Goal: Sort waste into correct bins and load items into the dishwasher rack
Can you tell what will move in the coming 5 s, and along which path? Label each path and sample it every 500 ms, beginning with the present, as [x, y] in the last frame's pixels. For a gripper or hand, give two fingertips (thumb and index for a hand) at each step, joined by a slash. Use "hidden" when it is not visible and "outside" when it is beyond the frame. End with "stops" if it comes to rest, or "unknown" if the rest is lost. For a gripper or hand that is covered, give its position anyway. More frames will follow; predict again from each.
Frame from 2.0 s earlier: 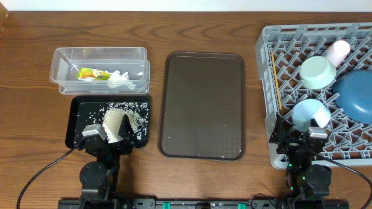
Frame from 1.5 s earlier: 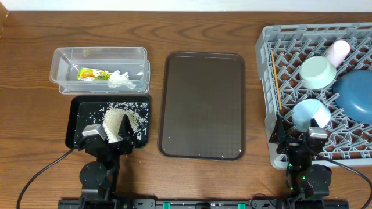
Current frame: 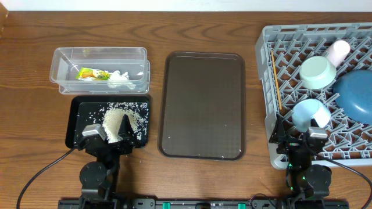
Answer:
human hand: outside outside outside outside outside outside outside outside outside [134, 164]/[130, 170] [117, 159]/[114, 171]

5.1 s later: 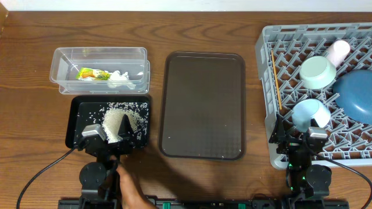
dark blue plate: [359, 96] [359, 96] [359, 96] [359, 96] [359, 96] [359, 96] [359, 96] [347, 91] [287, 64] [240, 61] [212, 93]
human hand: [113, 157]/[110, 171] [120, 153]/[115, 171] [115, 153]/[109, 173] [112, 152]/[106, 174] [112, 151]/[106, 175] [112, 151]/[106, 176] [110, 153]/[105, 177] [127, 142]/[122, 163] [220, 88]/[214, 92] [265, 68]/[257, 60] [238, 97]/[225, 86]
robot's left gripper: [101, 121]/[126, 116] [101, 121]/[126, 116] [101, 121]/[126, 116] [101, 121]/[126, 116] [101, 121]/[126, 116] [101, 121]/[126, 116] [100, 121]/[125, 115] [99, 119]/[124, 114] [104, 120]/[134, 118] stops

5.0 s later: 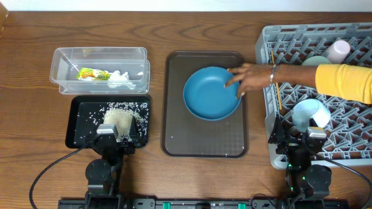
dark blue plate: [212, 93] [207, 96] [205, 98] [205, 98] [205, 98] [203, 100] [201, 102] stops
mint green bowl: [318, 73] [318, 73] [319, 66] [320, 54] [322, 43] [294, 49] [258, 60] [230, 69] stops
light blue bowl: [311, 116] [311, 116] [311, 116] [311, 116] [311, 116] [311, 116] [311, 116] [311, 116] [311, 116] [311, 116] [296, 114]
human hand: [238, 97]/[225, 86] [280, 70]/[271, 55] [303, 52]/[297, 37] [313, 41]/[308, 28] [323, 31]/[319, 19] [298, 36]/[294, 26] [265, 47]/[261, 37] [249, 60]/[242, 50] [304, 87]/[284, 70] [334, 111]/[308, 96] [311, 117]/[290, 111]

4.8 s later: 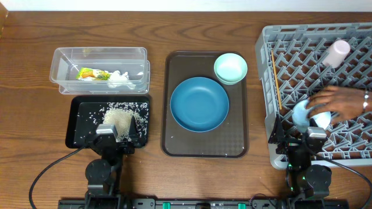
dark blue plate: [199, 105] [199, 105] [199, 105] [196, 100] [192, 96] [192, 97] stops
light blue bowl: [311, 116] [273, 112] [234, 109] [225, 122] [216, 136] stops
pink cup: [337, 53] [337, 53] [337, 53] [337, 53] [337, 53] [337, 53] [337, 53] [337, 53] [338, 53] [340, 52] [344, 26]
human hand: [330, 122]/[307, 116] [283, 108]/[263, 104] [235, 93]/[219, 93] [218, 115]/[204, 116] [201, 136]/[189, 139] [233, 108]/[223, 105] [266, 80]/[258, 71] [296, 58]/[289, 43] [311, 56]/[307, 43] [327, 54]/[324, 43] [348, 38]/[346, 13]

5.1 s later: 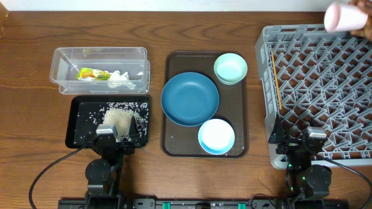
pink cup: [345, 17] [277, 38] [251, 29] [227, 59] [221, 67] stops
wooden chopstick: [276, 80] [276, 80] [276, 80] [276, 80] [276, 80] [276, 80] [276, 81] [282, 49] [248, 87] [241, 94] [237, 99]
human hand: [352, 33]/[350, 3] [287, 38]/[283, 26] [250, 37]/[251, 24] [229, 70]/[228, 47] [253, 70]/[250, 56] [279, 65]/[276, 62] [273, 71]/[273, 67] [285, 48]/[282, 44] [247, 80]/[244, 76] [239, 79]/[236, 75] [215, 78]/[210, 71]

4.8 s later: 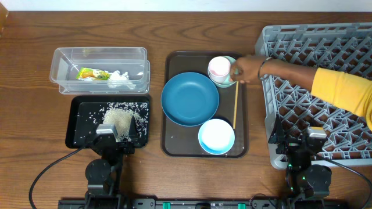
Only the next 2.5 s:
yellow-green snack wrapper: [94, 74] [94, 74] [94, 74] [96, 71] [123, 58] [181, 61]
crumpled white tissue: [120, 80] [120, 80] [120, 80] [121, 76] [138, 62] [201, 58]
human hand: [234, 78]/[231, 74] [188, 77]/[178, 67] [126, 75]/[105, 67] [116, 75]/[106, 70] [139, 60]/[131, 58] [201, 55]/[193, 51]

